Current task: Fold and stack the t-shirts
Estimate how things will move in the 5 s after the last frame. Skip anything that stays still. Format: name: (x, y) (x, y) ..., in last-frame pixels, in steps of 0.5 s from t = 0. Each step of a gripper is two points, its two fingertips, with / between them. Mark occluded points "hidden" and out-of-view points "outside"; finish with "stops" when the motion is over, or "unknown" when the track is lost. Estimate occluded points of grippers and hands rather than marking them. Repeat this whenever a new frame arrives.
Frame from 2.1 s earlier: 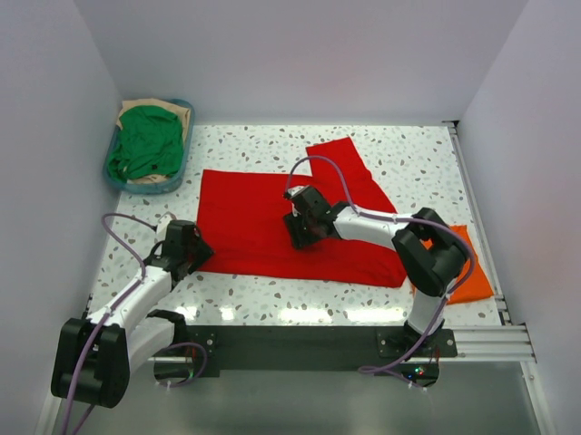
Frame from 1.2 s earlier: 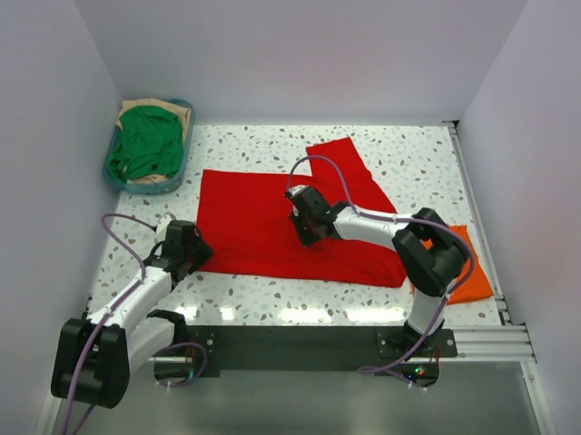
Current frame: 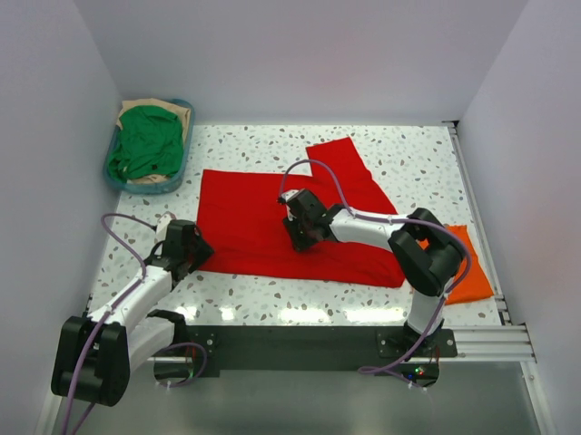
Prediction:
robot's left gripper: (201, 258)/(211, 248) (201, 258)/(211, 248) (201, 258)/(211, 248) (196, 242)/(208, 231) (195, 234)/(204, 225) (199, 231)/(205, 225) (201, 229)/(201, 229) (195, 223)/(195, 223) (195, 206)/(205, 197) (200, 162)/(211, 155) (202, 169)/(212, 164)
robot's right gripper: (294, 247)/(299, 245) (298, 244)/(298, 244) (300, 240)/(301, 240) (295, 240)/(307, 235) (307, 249)/(318, 246) (318, 267)/(329, 265) (323, 274)/(334, 272) (325, 276)/(335, 275) (322, 249)/(337, 249) (344, 150)/(358, 154) (344, 143)/(357, 145)

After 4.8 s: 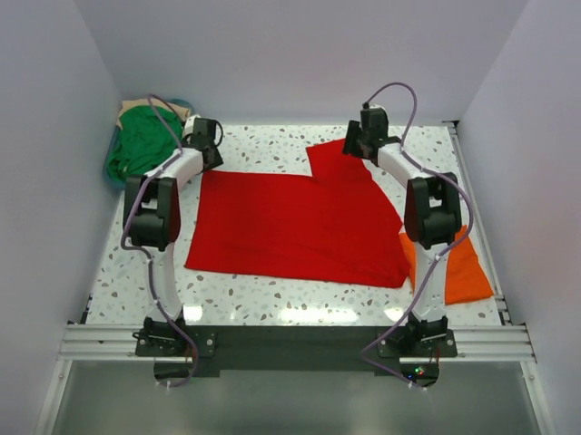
red t-shirt: (303, 223) (303, 223) (303, 223) (303, 223) (303, 223) (303, 223) (301, 216) (296, 203) (294, 206) (292, 216) (290, 221)
robot's left gripper: (202, 167)/(213, 162) (203, 168)/(213, 164) (208, 168)/(208, 168) (209, 167)/(209, 167) (211, 166)/(211, 166) (212, 166)/(212, 166) (206, 156)/(206, 156) (201, 141)/(201, 141) (201, 152)/(201, 152) (195, 157)/(195, 157) (193, 165)/(193, 165)
robot's right gripper: (345, 148)/(358, 151) (344, 143)/(357, 144) (343, 142)/(360, 143) (343, 145)/(358, 146) (344, 147)/(355, 147) (347, 149)/(348, 149) (350, 139)/(350, 139) (356, 121)/(356, 121) (370, 135)/(370, 135) (363, 178)/(363, 178) (366, 196)/(366, 196)

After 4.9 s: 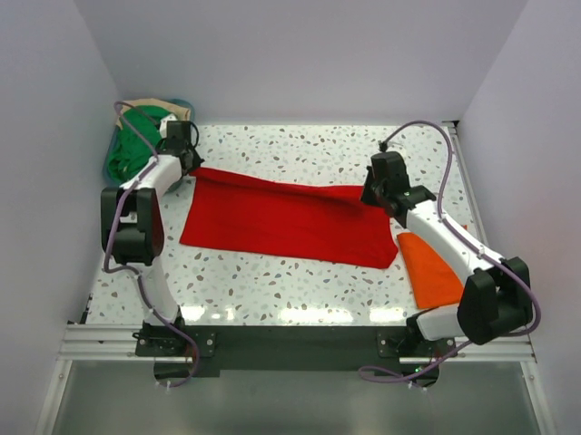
robot's left gripper: (193, 164)/(193, 164) (192, 175)/(192, 175) (192, 192)/(193, 191) (187, 193)/(195, 186) (196, 195)/(204, 188) (198, 181)/(207, 175) (199, 188)/(209, 182) (200, 190)/(210, 184) (201, 191)/(210, 185) (201, 192)/(210, 186) (210, 197)/(219, 191)
robot's right gripper: (365, 193)/(365, 193) (366, 213)/(366, 213) (364, 232)/(364, 232) (358, 232)/(358, 232) (349, 231)/(366, 234) (344, 213)/(355, 214) (344, 209)/(348, 210) (337, 210)/(337, 210) (308, 231)/(308, 231) (300, 248)/(300, 248) (300, 240)/(320, 237)

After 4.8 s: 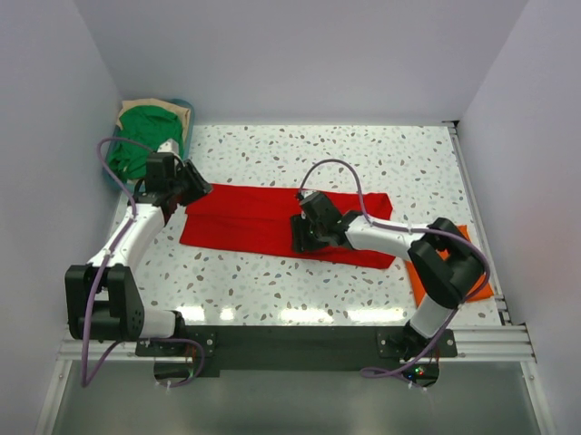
red t-shirt: (290, 224) (290, 224) (290, 222) (290, 218) (296, 216) (300, 217) stops
robot's left gripper: (202, 192)/(211, 187) (232, 218)/(240, 214) (236, 236)/(241, 234) (250, 245)/(253, 244) (322, 254)/(324, 253) (327, 252)/(331, 251) (329, 252)/(332, 252) (331, 257)/(333, 257) (328, 264)/(330, 264) (316, 238)/(324, 237) (261, 265)/(270, 263)
robot's right gripper: (294, 248)/(306, 245) (327, 230)/(345, 232) (343, 248)/(352, 250) (343, 210)/(353, 213) (320, 163)/(334, 161) (316, 160)/(339, 155) (339, 144)/(349, 146) (331, 142)/(340, 145) (327, 138)/(339, 142) (332, 124)/(352, 131) (339, 221)/(358, 227)

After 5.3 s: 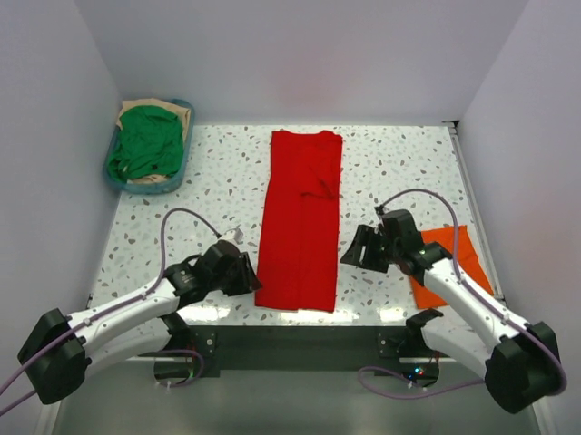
red t-shirt: (300, 220) (300, 220) (301, 222) (302, 224) (304, 222) (307, 216) (307, 205) (307, 199) stops
robot's left gripper: (253, 286)/(261, 284) (252, 299)/(261, 297) (252, 301)/(260, 299) (259, 300)/(259, 300) (264, 308)/(264, 308) (279, 272)/(279, 272) (277, 229)/(277, 229) (280, 207)/(280, 207) (277, 196)/(277, 196) (259, 190)/(273, 183) (280, 195)/(280, 195)
robot's right gripper: (341, 260)/(357, 265) (338, 303)/(352, 308) (331, 302)/(340, 307) (327, 303)/(329, 305) (339, 312)/(339, 312) (332, 285)/(332, 285) (329, 232)/(329, 232) (331, 213)/(331, 213) (335, 200)/(335, 200) (340, 191)/(346, 200) (316, 186)/(323, 189)

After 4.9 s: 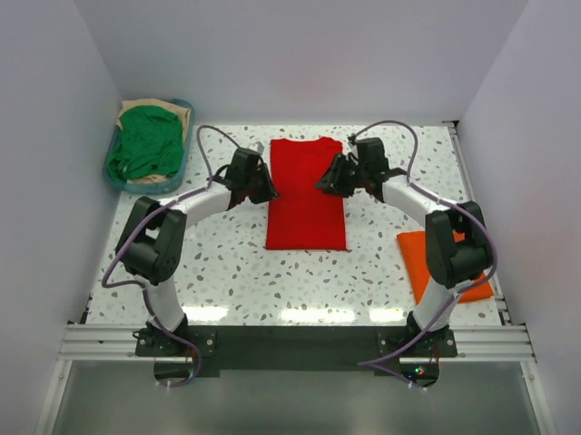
red t-shirt: (307, 195) (308, 195) (309, 194) (309, 194) (309, 194) (311, 194) (311, 194) (311, 194) (311, 197) (311, 221) (310, 218)
robot's left gripper: (279, 195)/(279, 195) (280, 193)/(280, 193) (278, 191)/(279, 191) (274, 192)/(277, 190) (286, 246)/(287, 245) (278, 242)/(282, 241) (268, 255)/(277, 251) (275, 250)/(283, 245) (279, 249)/(279, 249) (273, 270)/(273, 270) (275, 258)/(275, 258)
robot's right gripper: (317, 187)/(324, 190) (328, 193)/(332, 196) (330, 191)/(334, 194) (333, 193)/(338, 197) (326, 244)/(331, 247) (352, 238)/(357, 242) (353, 242)/(363, 248) (348, 238)/(355, 243) (348, 243)/(348, 244) (352, 267)/(353, 268) (356, 260)/(357, 261)

